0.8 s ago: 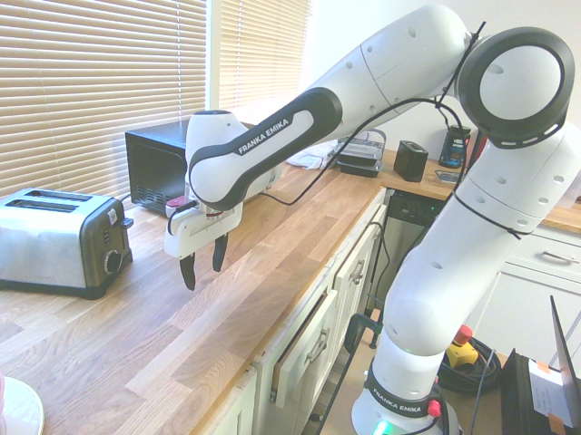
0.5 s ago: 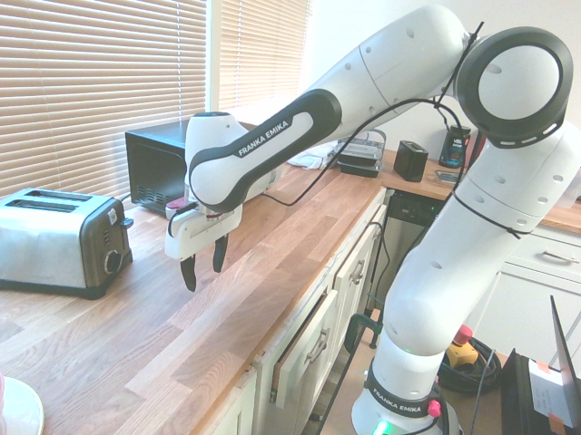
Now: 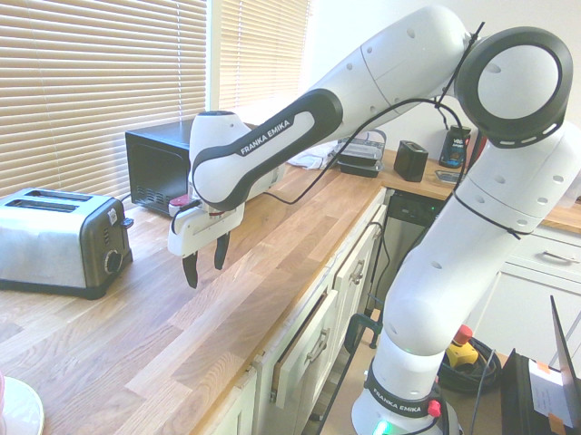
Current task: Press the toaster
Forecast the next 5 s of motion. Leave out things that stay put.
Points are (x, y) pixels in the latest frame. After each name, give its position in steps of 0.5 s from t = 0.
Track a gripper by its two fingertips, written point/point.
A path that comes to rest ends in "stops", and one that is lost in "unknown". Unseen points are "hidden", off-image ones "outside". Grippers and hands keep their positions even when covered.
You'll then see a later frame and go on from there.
robot gripper: (193, 287)/(219, 269) (158, 264)/(186, 247) (123, 240)/(153, 224) (113, 232)/(142, 218) (108, 227)/(136, 214) (109, 227)/(135, 214) (115, 223)/(129, 213) (121, 221)/(127, 218) (123, 221)/(126, 219) (123, 222)/(126, 219) (125, 230)/(128, 228)

